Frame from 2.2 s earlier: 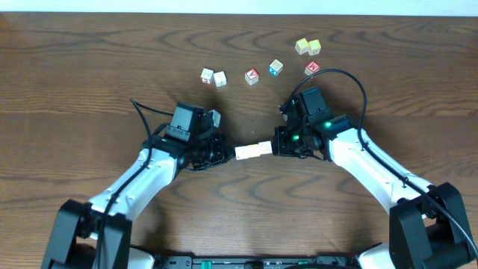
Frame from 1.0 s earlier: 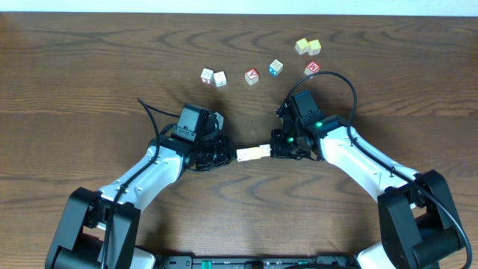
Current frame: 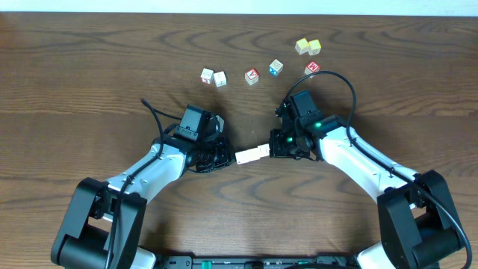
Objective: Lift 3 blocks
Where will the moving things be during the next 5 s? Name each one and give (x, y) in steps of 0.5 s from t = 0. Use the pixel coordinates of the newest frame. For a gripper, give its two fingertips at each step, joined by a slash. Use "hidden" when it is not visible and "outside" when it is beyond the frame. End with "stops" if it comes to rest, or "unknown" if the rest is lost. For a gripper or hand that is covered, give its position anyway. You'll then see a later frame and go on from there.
white wooden block: (264, 151) (264, 155) (264, 155) (263, 155) (264, 159) (264, 161) (268, 161) stops
robot's left gripper: (236, 159)/(237, 158) (236, 158)/(237, 157) (235, 160)/(236, 160) (235, 161)/(236, 161) (236, 160)/(237, 160) (236, 160)/(237, 160) (235, 162)/(240, 160) (233, 164)/(240, 161) (231, 164)/(239, 162) (229, 164)/(236, 162) (220, 166)/(229, 164)
robot's right gripper: (269, 149)/(269, 149) (269, 154)/(269, 154) (268, 155)/(268, 155) (268, 155)/(268, 155) (269, 159)/(269, 159) (270, 161)/(270, 161) (274, 162)/(279, 162) (275, 161)/(283, 161) (275, 163)/(284, 163) (276, 163)/(285, 163) (285, 167)/(295, 167)

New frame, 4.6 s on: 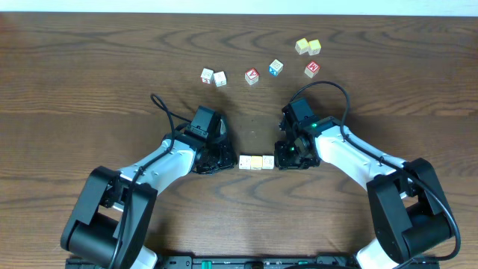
robot's left gripper: (227, 164)/(235, 162) (214, 170)/(223, 168) (166, 167)/(192, 158) (158, 167)/(184, 157) (158, 167)/(184, 157) (158, 167)/(184, 157) (158, 167)/(184, 156) (158, 167)/(184, 156) (158, 167)/(184, 156) (158, 167)/(184, 156) (154, 163)/(182, 156)
robot's right gripper: (276, 164)/(286, 164) (286, 163)/(298, 163) (300, 165)/(339, 166) (301, 188)/(343, 188) (301, 178)/(342, 180) (331, 129)/(370, 126) (345, 147)/(386, 140) (339, 152)/(379, 145) (345, 153)/(384, 153) stops

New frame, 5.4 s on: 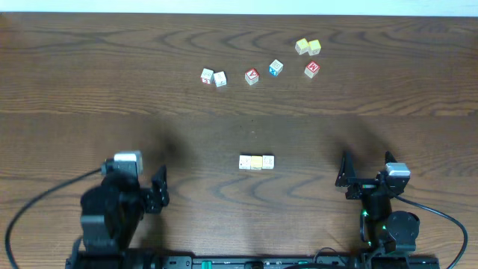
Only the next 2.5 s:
robot's left gripper: (134, 167)/(164, 167) (136, 154)/(166, 156) (138, 152)/(167, 153) stops

